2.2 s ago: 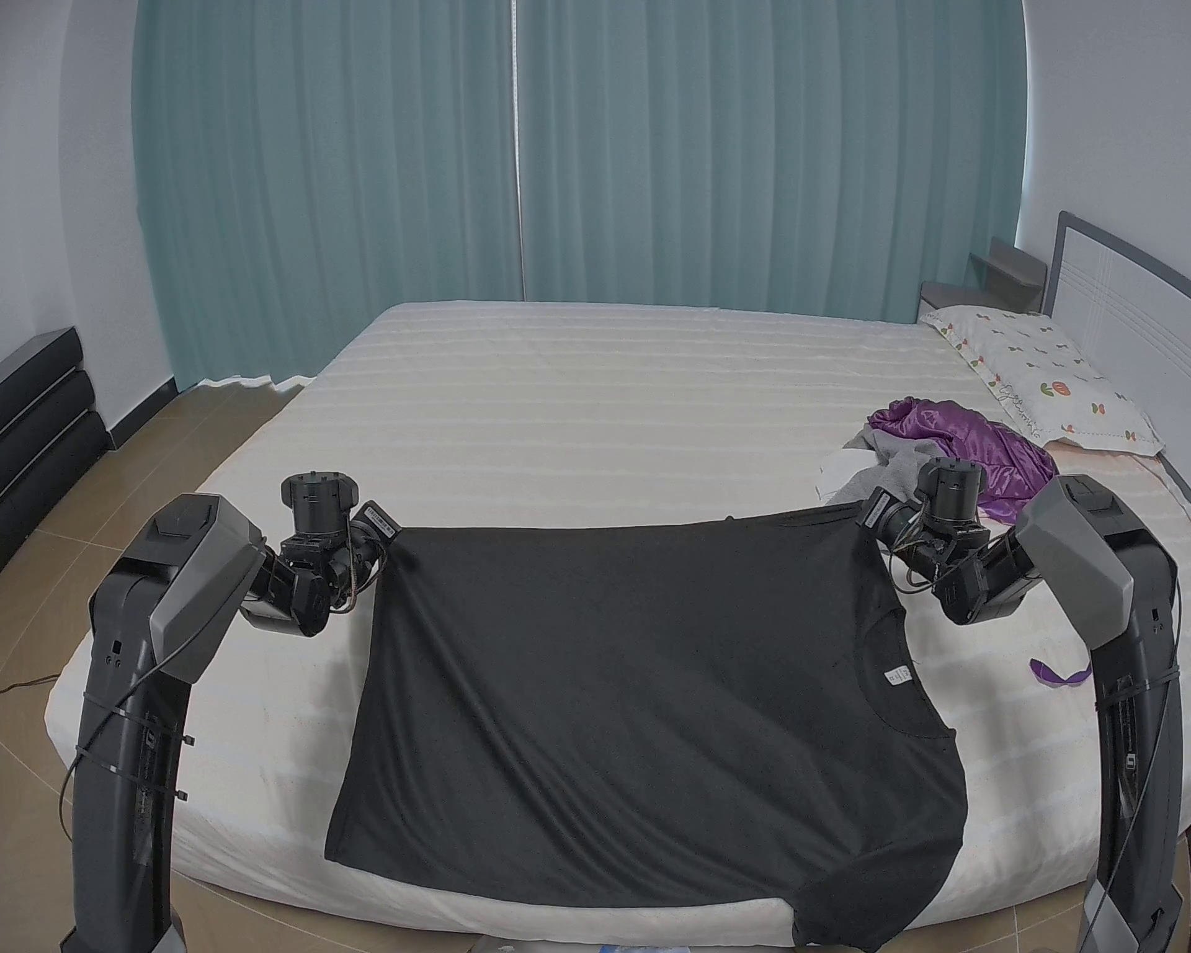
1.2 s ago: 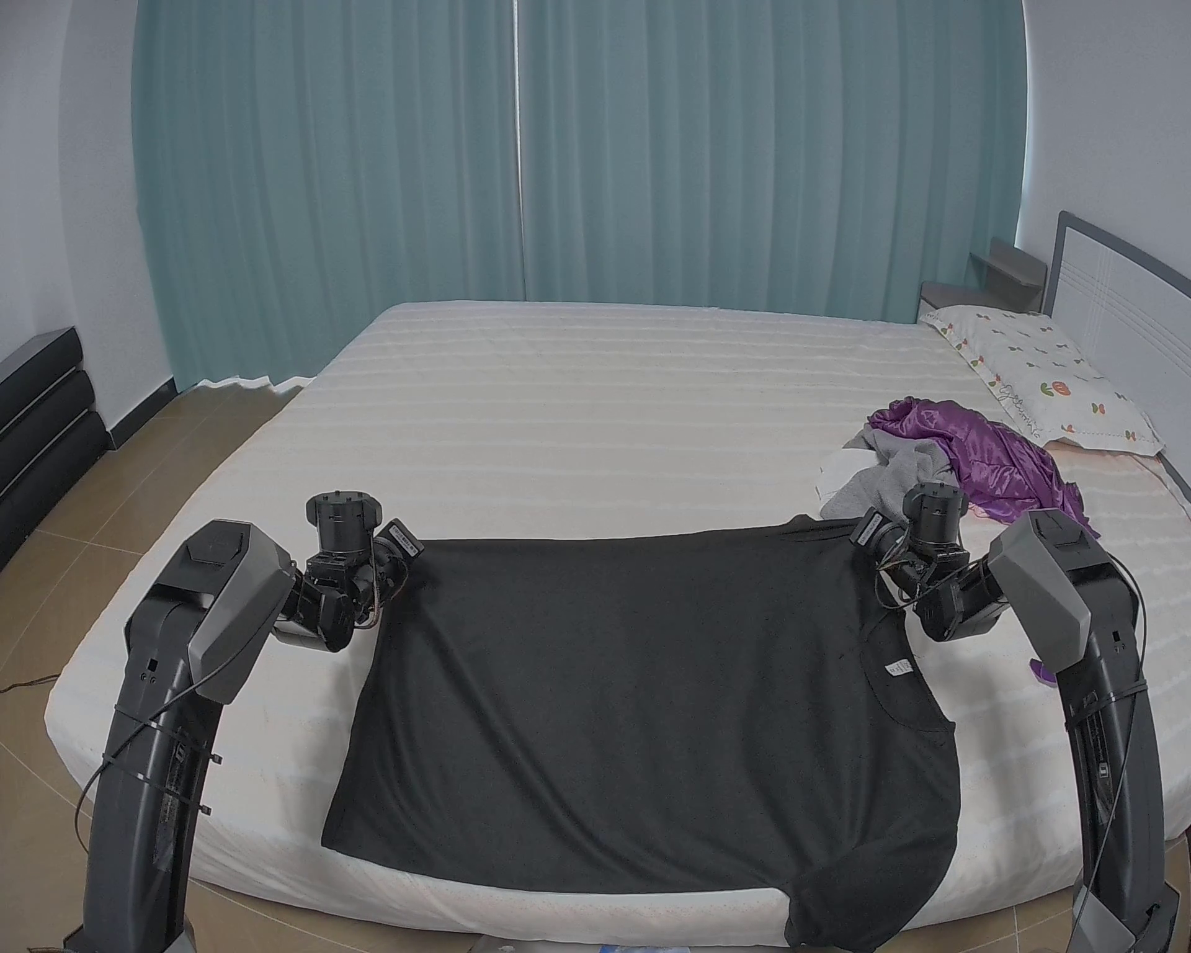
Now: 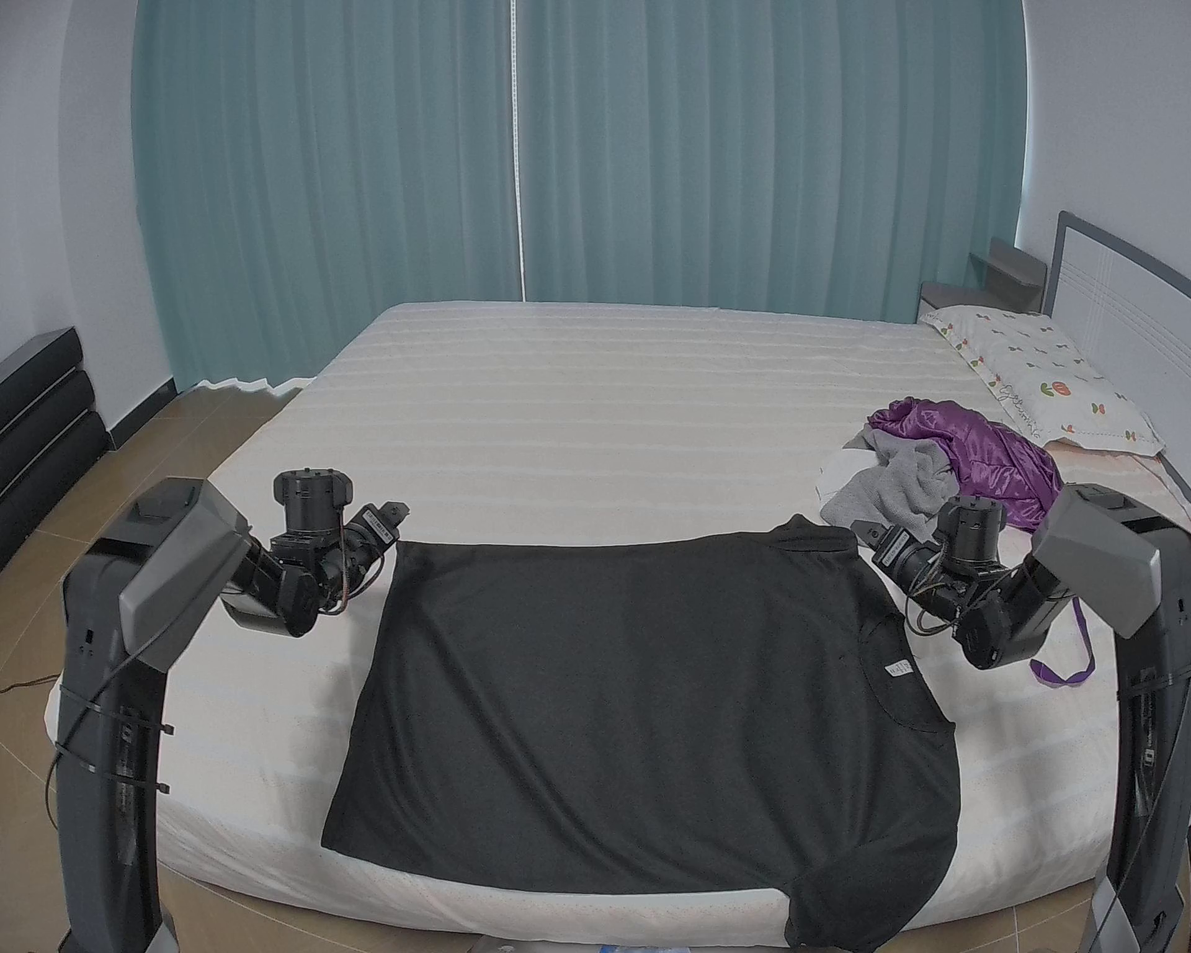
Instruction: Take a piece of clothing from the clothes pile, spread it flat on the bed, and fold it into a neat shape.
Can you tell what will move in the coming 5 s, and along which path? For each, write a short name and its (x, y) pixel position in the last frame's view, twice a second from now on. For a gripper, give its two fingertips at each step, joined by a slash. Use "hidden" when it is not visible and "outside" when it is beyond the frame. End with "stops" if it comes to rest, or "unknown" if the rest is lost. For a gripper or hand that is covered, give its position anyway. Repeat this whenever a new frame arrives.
black T-shirt: (655, 711) (655, 711) (655, 705) (654, 693) (653, 687) (653, 687) (654, 680) (656, 662) (645, 662) stops
robot's left gripper: (352, 558)/(399, 510) (319, 635)/(370, 578) (317, 737)/(366, 676) (320, 758)/(364, 694) (325, 764)/(369, 701) (328, 785)/(377, 725) (333, 781)/(380, 722) (336, 776)/(382, 717) (329, 779)/(377, 722) (321, 790)/(373, 736) (325, 787)/(360, 754)
robot's right gripper: (856, 529)/(900, 571) (891, 591)/(927, 642) (913, 668)/(944, 721) (913, 680)/(943, 731) (915, 694)/(943, 746) (930, 692)/(957, 745) (927, 695)/(954, 748) stops

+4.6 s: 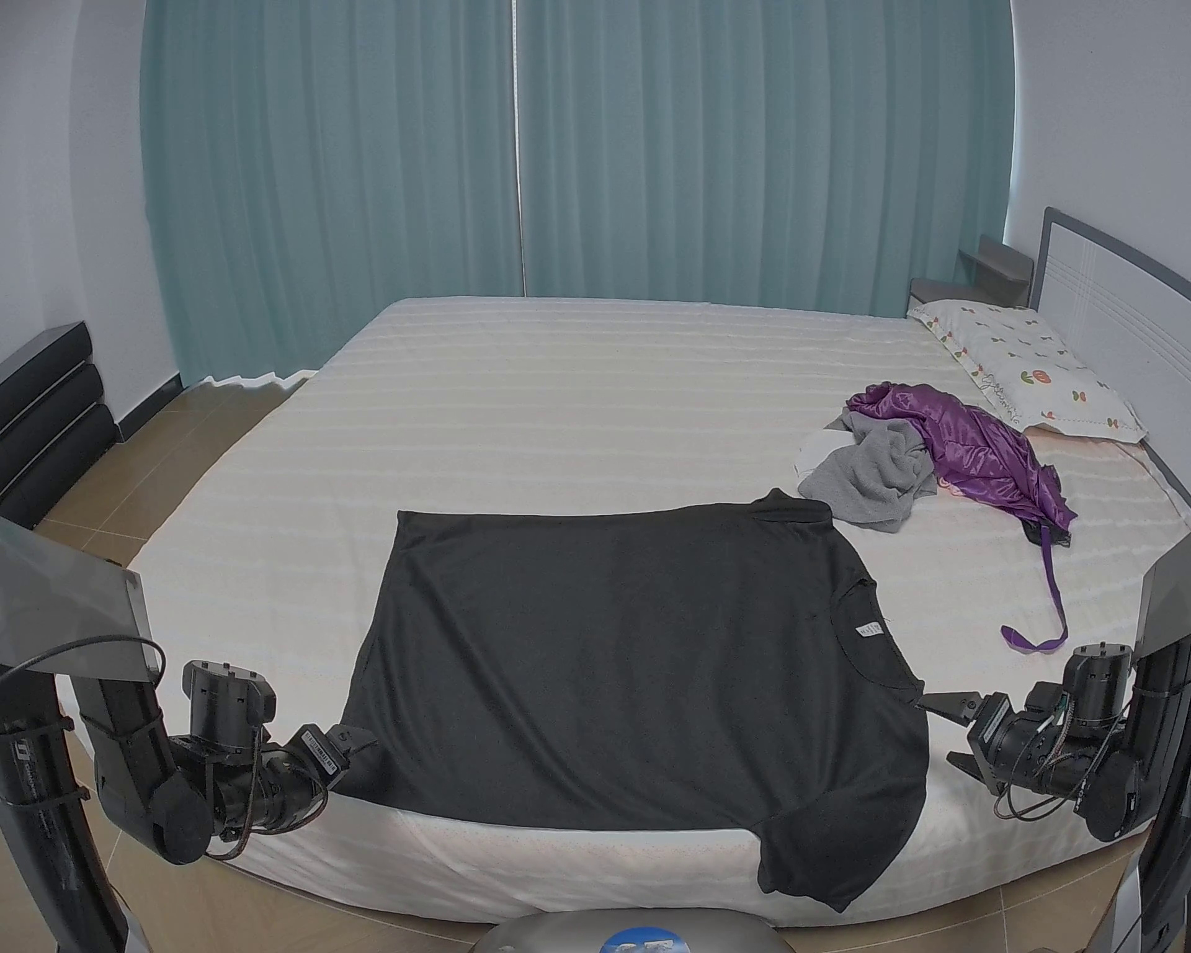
robot's left gripper: (320, 791)/(372, 737) (331, 780)/(345, 767) (316, 791)/(320, 789) (313, 794)/(317, 792) (301, 812)/(359, 775) (311, 792)/(368, 758) (320, 789)/(379, 761) (341, 788)/(346, 786) (330, 786)/(334, 785) stops
robot's right gripper: (922, 703)/(951, 755) (922, 703)/(950, 756) (922, 703)/(951, 756) (922, 703)/(951, 755) (922, 703)/(951, 755) (922, 702)/(950, 755) (922, 702)/(950, 755) (922, 703)/(950, 755) (915, 714)/(945, 765) (888, 716)/(925, 764) (907, 710)/(910, 714)

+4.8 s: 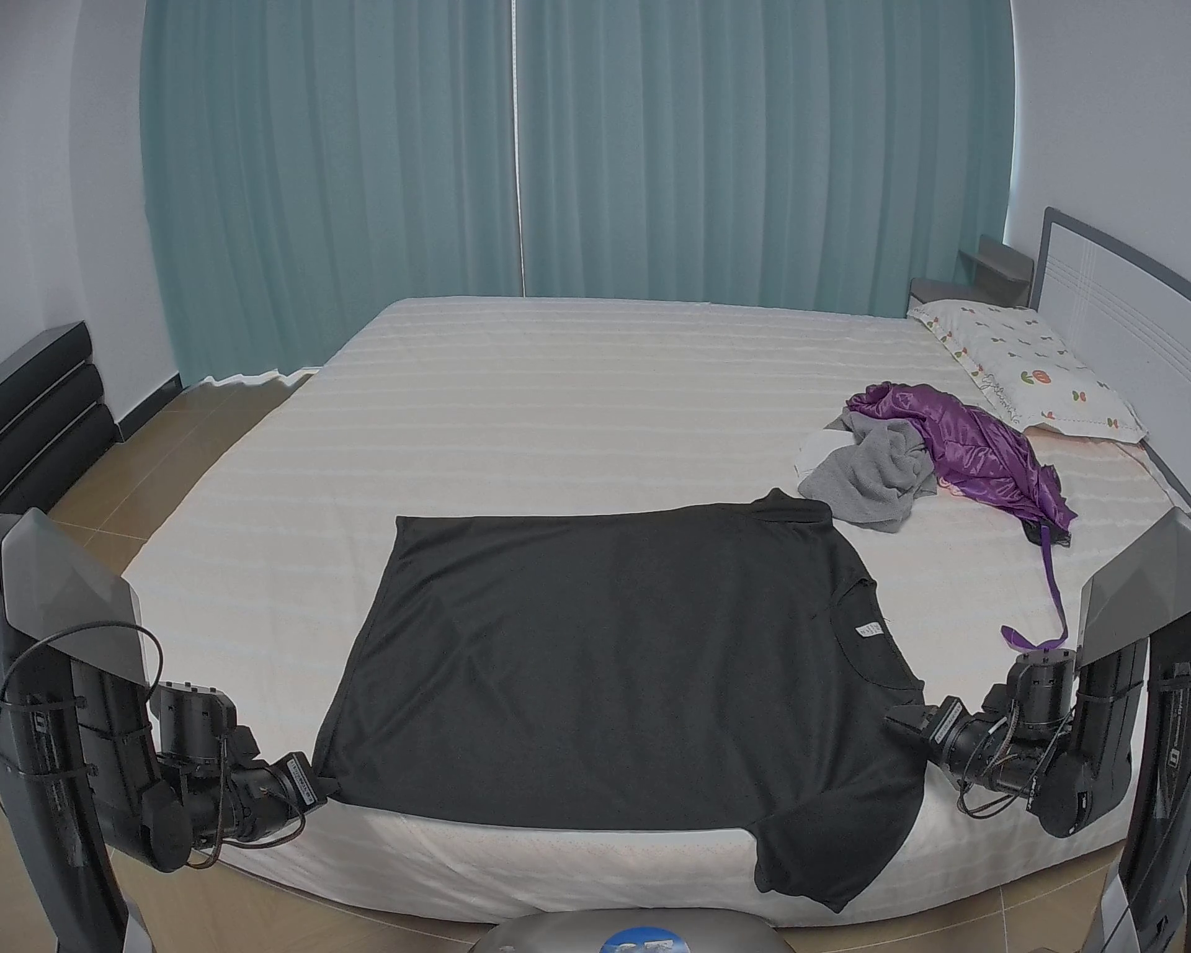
robot's left gripper: (331, 785)/(334, 783) (331, 786)/(335, 784) (331, 785)/(334, 782) (331, 784)/(334, 782) (331, 784)/(334, 782) (331, 783)/(334, 781) (331, 783)/(334, 781) (330, 781)/(333, 778) (318, 763)/(320, 761) (300, 744)/(304, 742) (294, 743)/(297, 741)
robot's right gripper: (891, 714)/(916, 747) (908, 676)/(910, 679) (895, 647)/(898, 649) (887, 630)/(923, 676) (878, 720)/(917, 757) (846, 756)/(890, 786) (870, 765)/(873, 767) (884, 769)/(886, 770) (900, 767)/(903, 769) (923, 783)/(925, 784) (934, 799)/(936, 800)

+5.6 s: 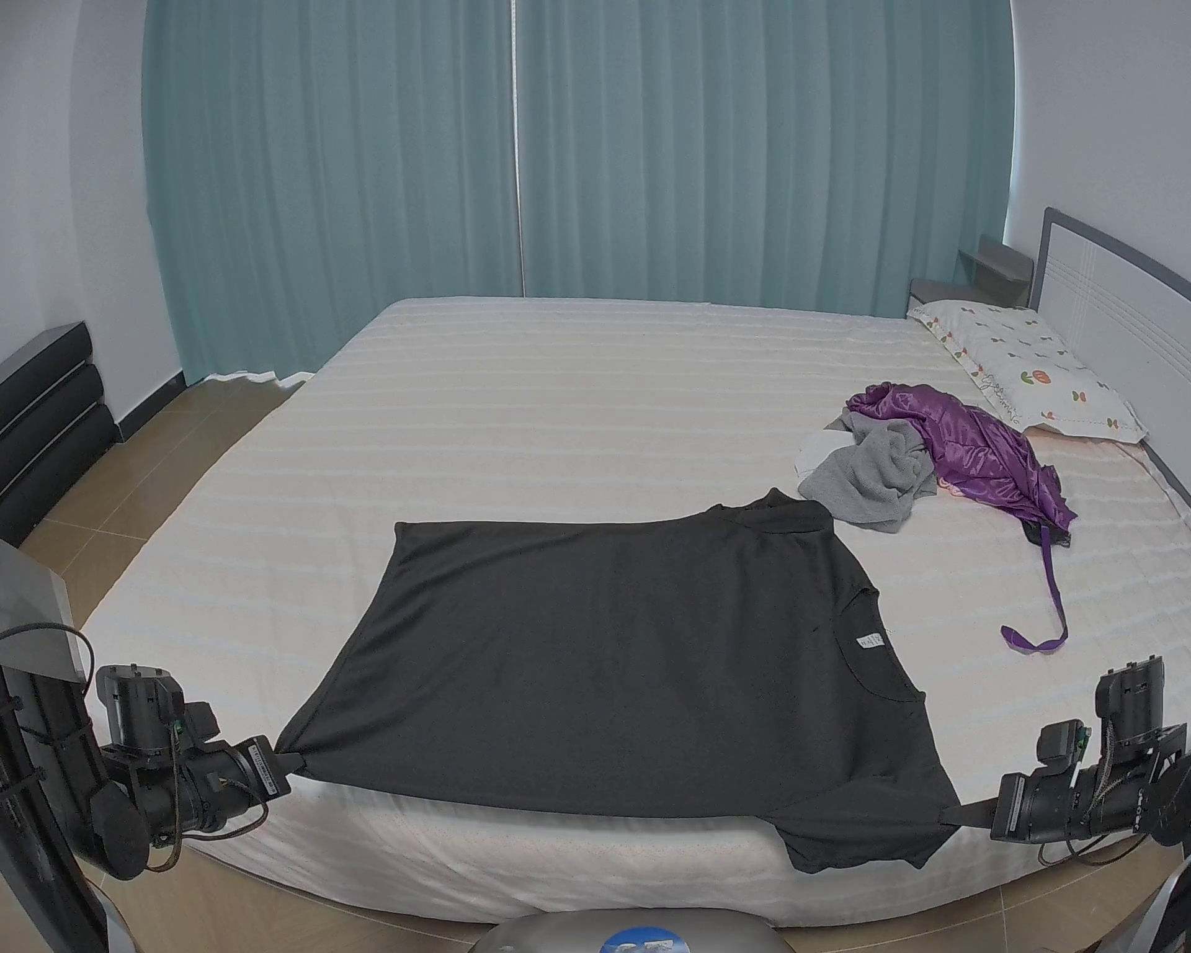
black T-shirt: (633, 670) (635, 685) (636, 698) (638, 710) (640, 717) (640, 700) (640, 670) stops
robot's left gripper: (293, 759)/(297, 757) (295, 793)/(299, 792) (291, 819)/(295, 818) (288, 829)/(292, 829) (286, 834)/(291, 835) (280, 783)/(284, 782) (279, 720)/(283, 719) (289, 688)/(293, 686) (300, 690)/(304, 689) (318, 682)/(322, 680) (339, 681)/(343, 679)
robot's right gripper: (944, 816)/(947, 817) (950, 827)/(953, 828) (961, 847)/(964, 847) (964, 854)/(967, 853) (969, 862)/(972, 862) (976, 819)/(979, 819) (975, 744)/(977, 745) (966, 701)/(969, 702) (957, 695)/(959, 696) (934, 682)/(936, 683) (912, 676)/(915, 678)

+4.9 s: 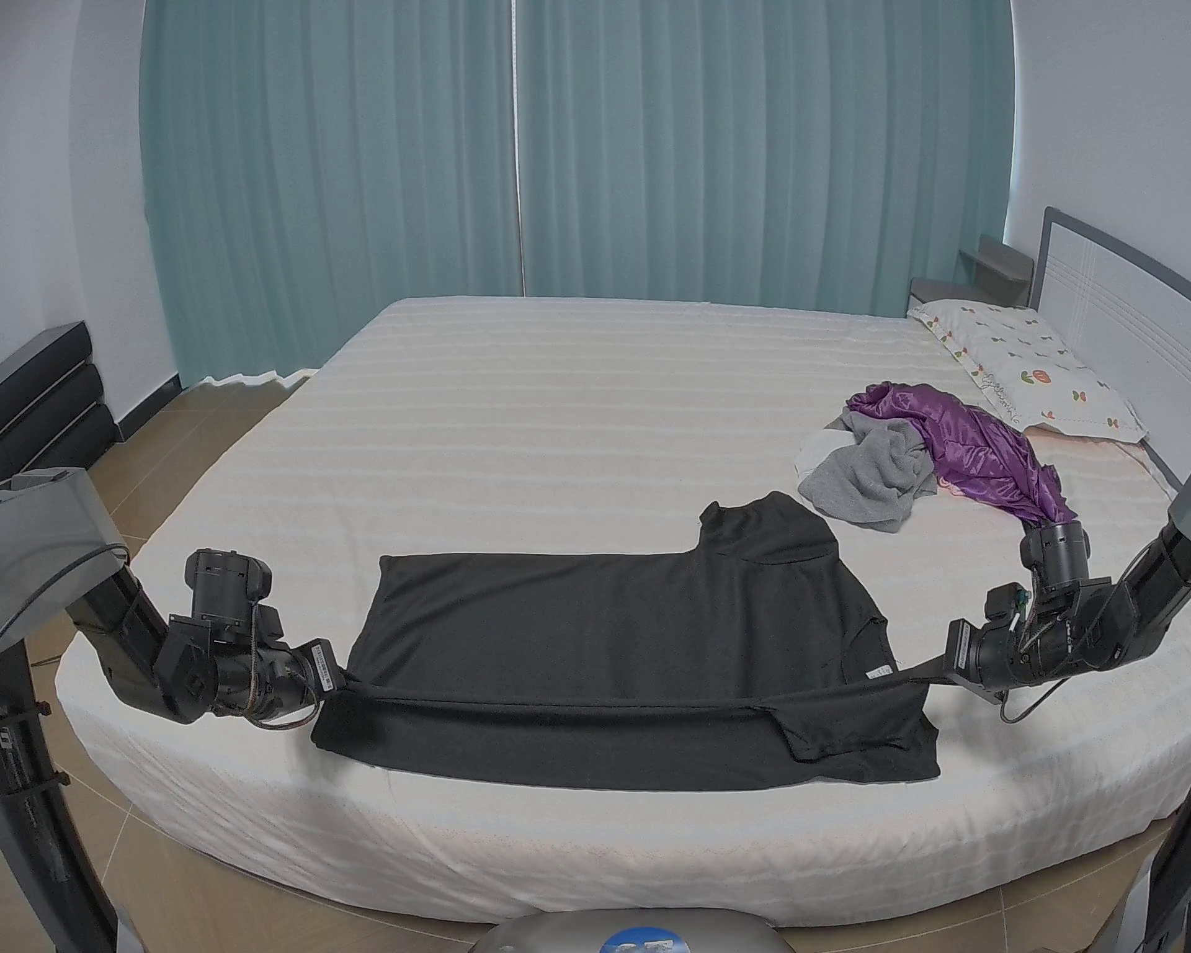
black T-shirt: (638, 670) (638, 670) (638, 670) (628, 671) (622, 686) (622, 701) stops
robot's left gripper: (335, 681)/(339, 679) (337, 685)/(370, 668) (313, 678)/(371, 630) (328, 688)/(381, 626) (330, 690)/(381, 627) (337, 734)/(398, 679) (347, 707)/(404, 652) (339, 685)/(381, 617) (313, 666)/(361, 610) (321, 689)/(376, 649) (340, 691)/(352, 683)
robot's right gripper: (915, 676)/(918, 678) (895, 677)/(911, 686) (888, 644)/(934, 679) (906, 646)/(937, 699) (896, 672)/(929, 723) (894, 679)/(927, 730) (887, 686)/(921, 736) (886, 684)/(920, 733) (883, 690)/(918, 739) stops

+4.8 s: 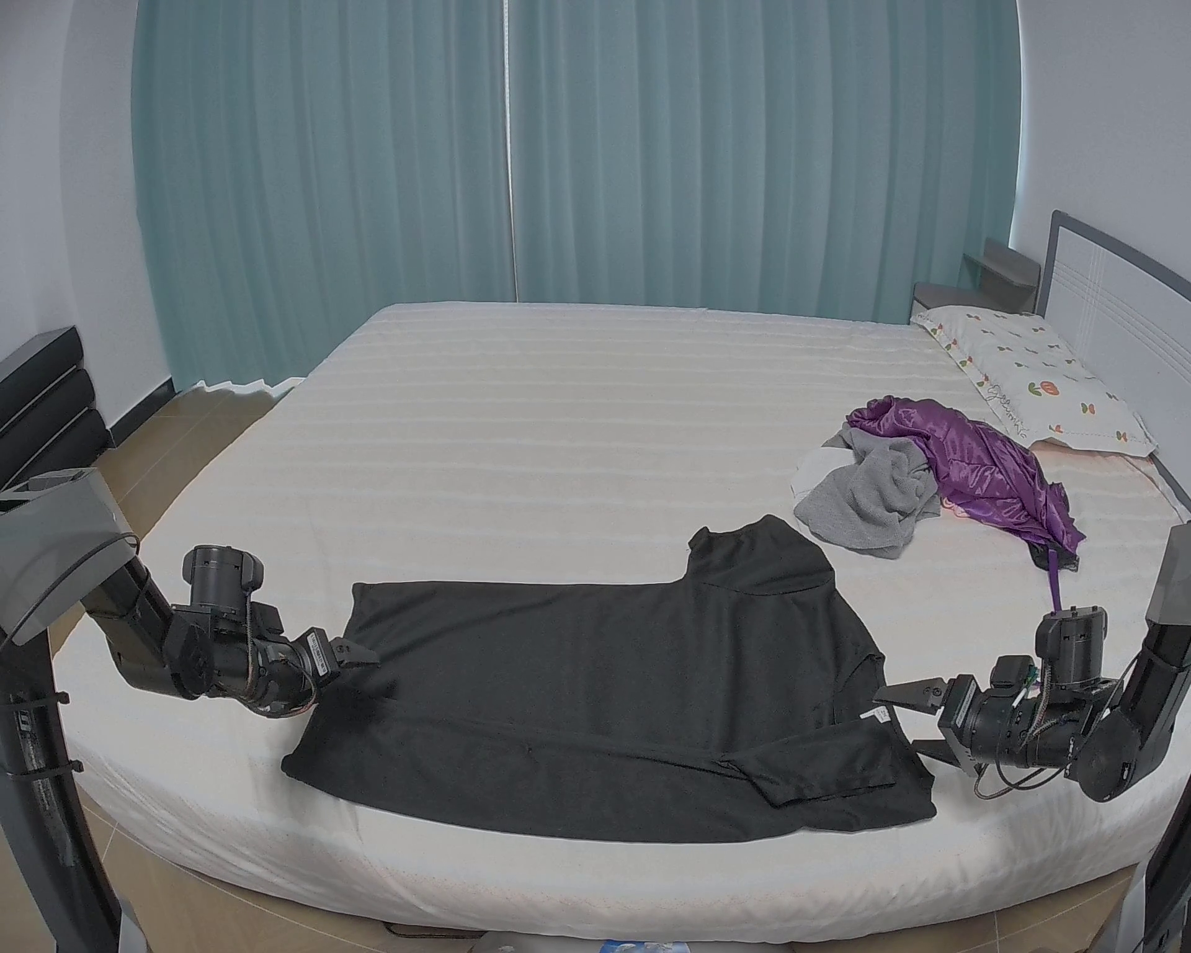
robot's left gripper: (324, 693)/(375, 659) (328, 688)/(331, 686) (319, 690)/(343, 673) (314, 622)/(365, 577) (347, 615)/(395, 572) (364, 573)/(367, 571) (362, 565)/(364, 562) (331, 606)/(373, 557) (323, 655)/(372, 609) (333, 671)/(386, 635) (334, 686)/(388, 652)

